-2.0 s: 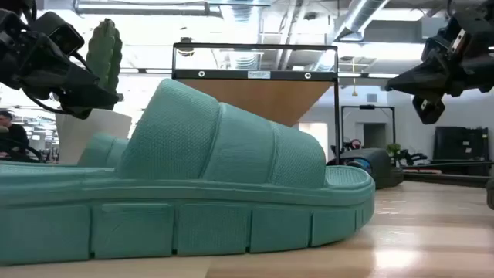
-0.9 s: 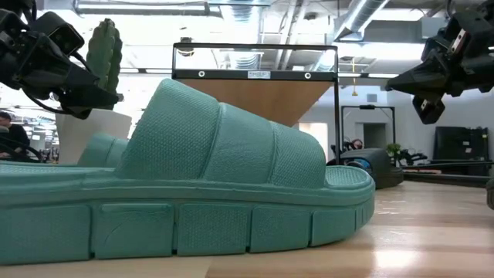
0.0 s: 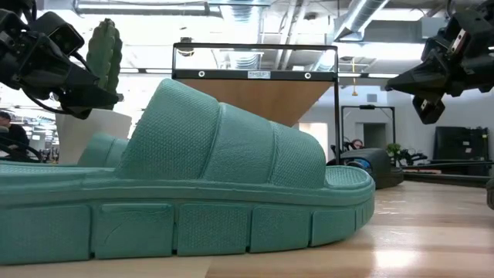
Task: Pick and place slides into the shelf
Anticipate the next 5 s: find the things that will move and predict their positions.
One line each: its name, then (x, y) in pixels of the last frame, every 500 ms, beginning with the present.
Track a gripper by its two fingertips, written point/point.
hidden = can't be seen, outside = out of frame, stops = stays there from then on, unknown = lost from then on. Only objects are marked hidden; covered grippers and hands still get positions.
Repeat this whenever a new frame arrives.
robot's left gripper: (116, 101)/(99, 86) (115, 102)/(99, 85) (115, 102)/(103, 78) (104, 107)/(109, 73) (103, 113)/(117, 83) (119, 78)/(121, 52) (124, 17)/outside (55, 7)/outside (112, 35)/(91, 40) (109, 100)/(85, 113) (110, 120)/(85, 134)

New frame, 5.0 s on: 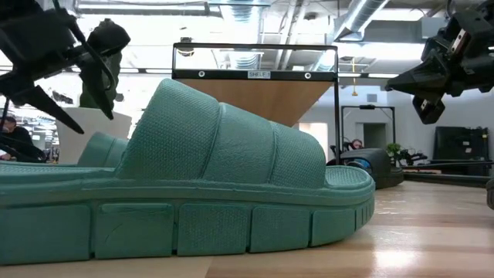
green slide sandal: (86, 168) (86, 168) (93, 168) (86, 160) (69, 119) (78, 64) (113, 19) (155, 5) (204, 5) (236, 24) (251, 51)
robot's left gripper: (110, 120)/(85, 134) (123, 128)/(101, 144) (132, 136)/(113, 148) (92, 145)/(92, 145) (88, 91)/(88, 91) (92, 40)/(92, 40) outside outside outside (243, 8)/(243, 8) (252, 33)/(252, 33)

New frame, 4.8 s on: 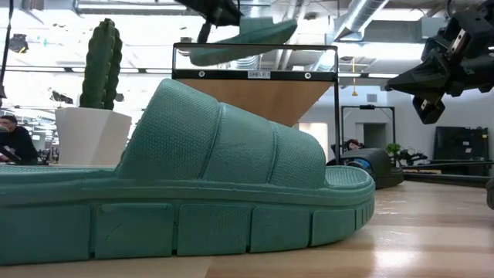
green slide sandal: (245, 41) (259, 66) hidden hidden hidden hidden hidden hidden hidden hidden hidden
robot's left gripper: (248, 23)/(248, 23) (259, 49)/(259, 49) (259, 66)/(259, 66) (261, 82)/(261, 82) (261, 87)/(261, 87) (261, 87)/(261, 87) (262, 85)/(261, 88) (260, 86)/(258, 88) (261, 85)/(259, 87) (262, 81)/(261, 84) (262, 81)/(261, 84)

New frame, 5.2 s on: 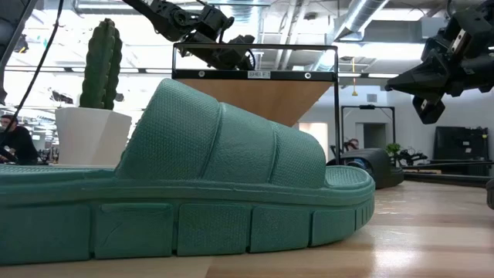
robot's left gripper: (262, 81)/(261, 84) (259, 84)/(258, 86) (264, 78)/(259, 88) (262, 79)/(257, 89) (263, 80)/(257, 91) (265, 83)/(258, 93) (257, 88)/(249, 98) (244, 80)/(237, 90) (259, 25)/(258, 26) outside outside

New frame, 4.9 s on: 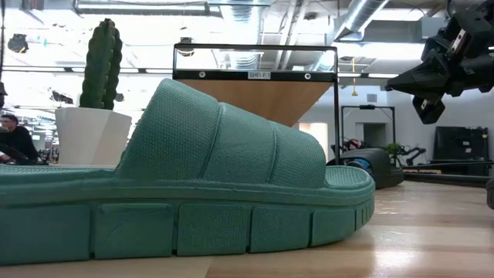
robot's left gripper: outside outside outside outside outside outside outside outside (186, 50)/(186, 50) (209, 95)/(209, 95) (207, 101)/(207, 101)
robot's right gripper: (388, 86)/(388, 86) (381, 75)/(381, 75) (362, 65)/(362, 66) (316, 80)/(316, 80) (304, 99)/(304, 99) (294, 106)/(294, 106) (299, 106)/(299, 106) (302, 96)/(302, 96) (329, 62)/(329, 62) (335, 60)/(335, 60) (335, 61)/(335, 61)

